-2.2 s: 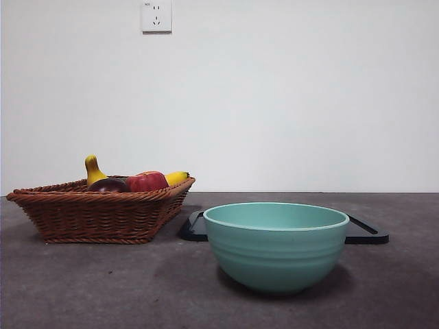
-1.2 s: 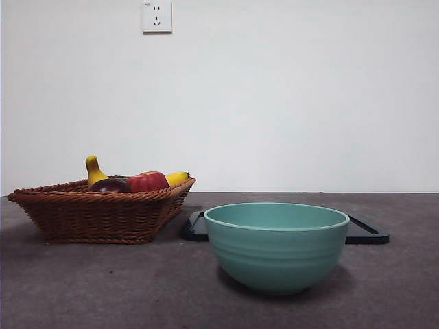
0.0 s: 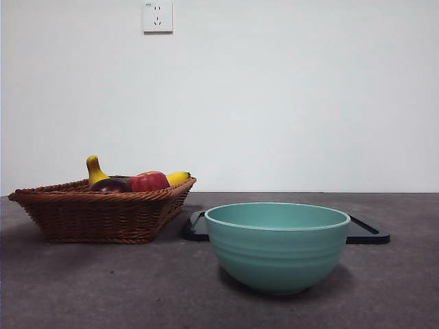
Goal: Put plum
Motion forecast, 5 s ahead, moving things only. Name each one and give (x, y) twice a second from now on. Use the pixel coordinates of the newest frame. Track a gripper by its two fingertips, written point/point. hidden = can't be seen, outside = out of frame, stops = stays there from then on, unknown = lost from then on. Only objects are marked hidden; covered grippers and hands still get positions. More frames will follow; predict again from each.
dark purple plum: (108, 199) (108, 199) (108, 200) (107, 200) (127, 180) (207, 106) (261, 189) (270, 234) (276, 237) stops
left gripper: outside (53, 102)/(101, 83) (80, 176)/(124, 171) (88, 206)/(128, 203) (109, 184)/(146, 181) (183, 114)/(228, 103) (234, 195)/(283, 194) (246, 238)/(297, 238) (252, 218)/(306, 220) (213, 68)/(261, 42) (75, 62)/(113, 16)

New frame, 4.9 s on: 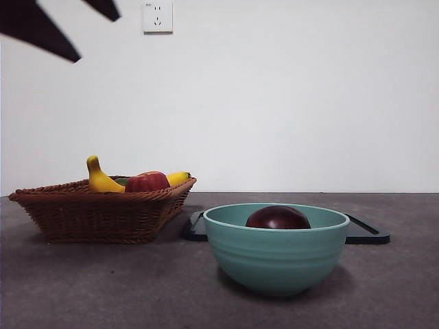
dark purple plum: (277, 238) (277, 238) (277, 238) (277, 238) (277, 238) (260, 169) (275, 171) (276, 199) stops
teal bowl: (276, 247) (276, 247) (276, 247) (276, 247) (276, 247) (258, 176) (273, 177) (276, 204) (273, 207) stops
left gripper: (78, 60)/(117, 19) (56, 70)/(79, 0) (56, 70)/(79, 0) (56, 70)/(79, 0) (56, 70)/(79, 0) (56, 70)/(79, 0) (56, 70)/(79, 0) (52, 73)/(76, 1) stops
right gripper: outside outside (373, 67)/(414, 106) (313, 187)/(350, 198) (315, 228)/(329, 230) (295, 167)/(303, 169) (303, 170)/(308, 171) (305, 177)/(314, 180) (323, 82)/(346, 90) (389, 0)/(410, 13) (407, 0)/(429, 20)

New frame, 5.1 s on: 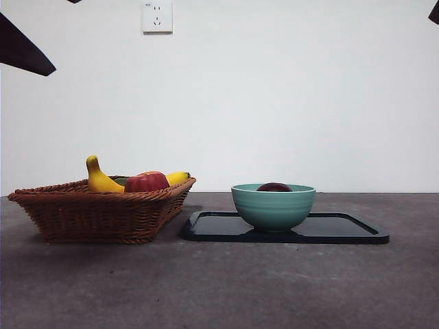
dark purple plum: (274, 201) (274, 201) (274, 201) (274, 201) (274, 201) (274, 201) (277, 170) (258, 60) hidden hidden hidden
left gripper: (52, 73)/(77, 1) (71, 63)/(99, 1) (150, 61)/(189, 15) (229, 109)/(272, 84) (252, 165)/(296, 153) (256, 196)/(298, 192) (260, 170)/(299, 168) (239, 59)/(279, 54) outside outside outside

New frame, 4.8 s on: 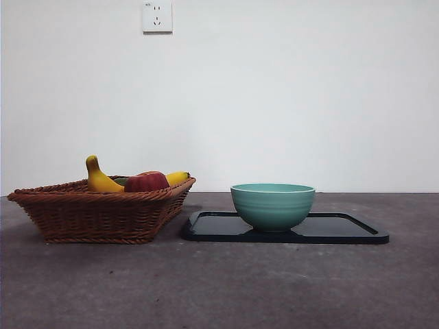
dark purple plum: hidden (77, 41) (103, 151) (104, 199) stops
teal bowl: (273, 206) (273, 206) (273, 206) (273, 206) (273, 206) (273, 206) (273, 206) (273, 206) (273, 206) (273, 196) (272, 159)
left gripper: outside (54, 41)/(103, 35) (87, 150)/(126, 147) (89, 197)/(127, 197) (76, 175)/(122, 171) (50, 59)/(92, 35) (26, 19)/(58, 0) stops
right gripper: outside outside outside outside outside outside outside (395, 54)/(411, 79) (307, 116)/(338, 126) (294, 178)/(319, 182) (301, 149)/(308, 151)

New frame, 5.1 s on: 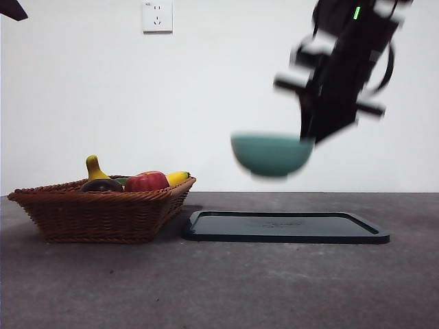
teal bowl: (272, 155) (295, 74) (288, 227) (279, 244) stops
right gripper: (302, 146)/(307, 147) (333, 60)/(343, 63) (322, 208)/(332, 212) (310, 206)/(331, 210) (341, 129)/(367, 147) (436, 16)/(438, 62) (436, 16)/(438, 59) (408, 0)/(429, 3) stops

